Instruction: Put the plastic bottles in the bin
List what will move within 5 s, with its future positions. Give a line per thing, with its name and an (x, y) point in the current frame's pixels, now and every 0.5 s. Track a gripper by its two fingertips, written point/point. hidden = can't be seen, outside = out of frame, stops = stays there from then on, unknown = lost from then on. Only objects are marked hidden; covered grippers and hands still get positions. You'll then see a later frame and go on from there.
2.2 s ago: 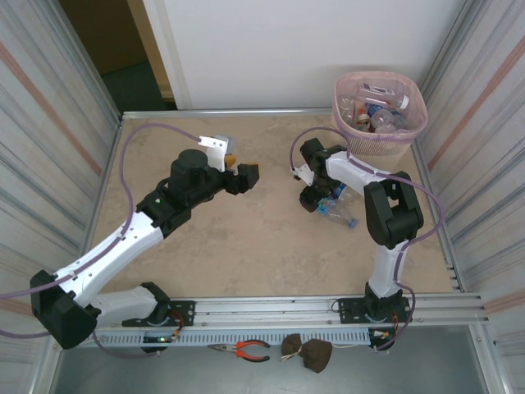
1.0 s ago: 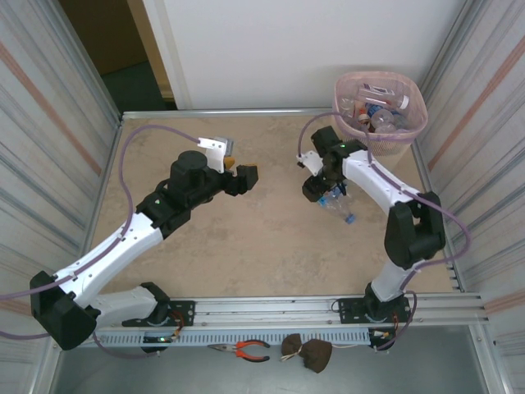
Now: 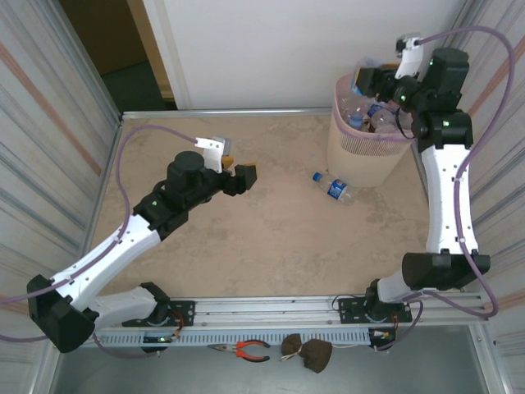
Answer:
clear bottle with light blue label: (361, 89) (369, 82) (370, 108) (366, 115) stops
robot's left gripper: (234, 160)/(256, 166) (232, 159)/(254, 166) (232, 159)/(254, 166) (232, 159)/(254, 166) (230, 160)/(252, 166) (229, 161)/(251, 167) (227, 163)/(249, 169) (225, 163)/(246, 168) (220, 166)/(242, 171) (217, 166)/(240, 171) (216, 168)/(238, 172)
robot's right gripper: (360, 71)/(377, 68) (373, 62)/(389, 65) (367, 93)/(381, 97) (356, 106)/(372, 110) (356, 100)/(379, 105) (341, 92)/(365, 90) (293, 130)/(310, 114) (292, 166)/(304, 149) (309, 185)/(319, 170) (312, 188)/(320, 177) (312, 187)/(318, 179)

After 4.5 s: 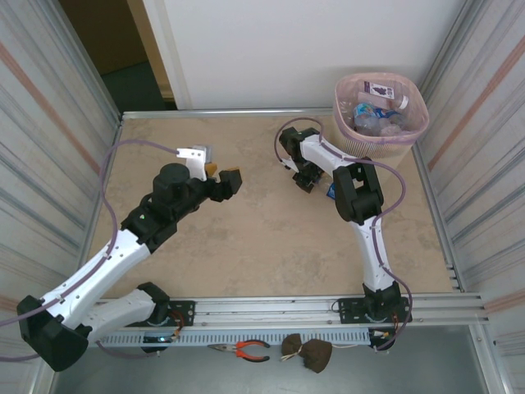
clear bottle with dark blue label: (333, 189) (332, 190) (317, 182) (310, 152) (350, 110) (394, 103) (408, 114) (403, 121) stops
robot's left gripper: (217, 166)/(240, 171) (216, 168)/(238, 172) (216, 167)/(237, 170) (216, 166)/(238, 169) (217, 166)/(239, 168) (218, 164)/(239, 166) (221, 166)/(242, 168) (222, 165)/(243, 168) (220, 167)/(241, 169) (211, 166)/(233, 168) (179, 170)/(210, 172)
robot's right gripper: (312, 188)/(320, 177) (312, 187)/(318, 179) (300, 172)/(307, 166) (298, 130)/(306, 126) (353, 79)/(363, 76) (403, 70)/(415, 69) (408, 90)/(419, 88) (397, 93)/(409, 91) (376, 101)/(396, 97) (386, 97)/(413, 94) (377, 154)/(411, 154)

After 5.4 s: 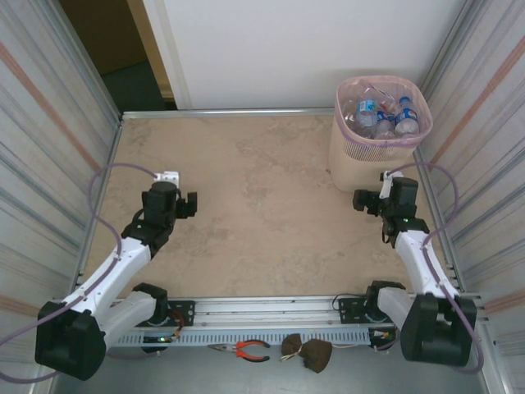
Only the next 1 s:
robot's left gripper: (158, 193)/(189, 194) (153, 200)/(183, 201) (165, 184)/(192, 187)
robot's right gripper: (360, 194)/(390, 197) (358, 185)/(384, 191) (350, 182)/(376, 185)

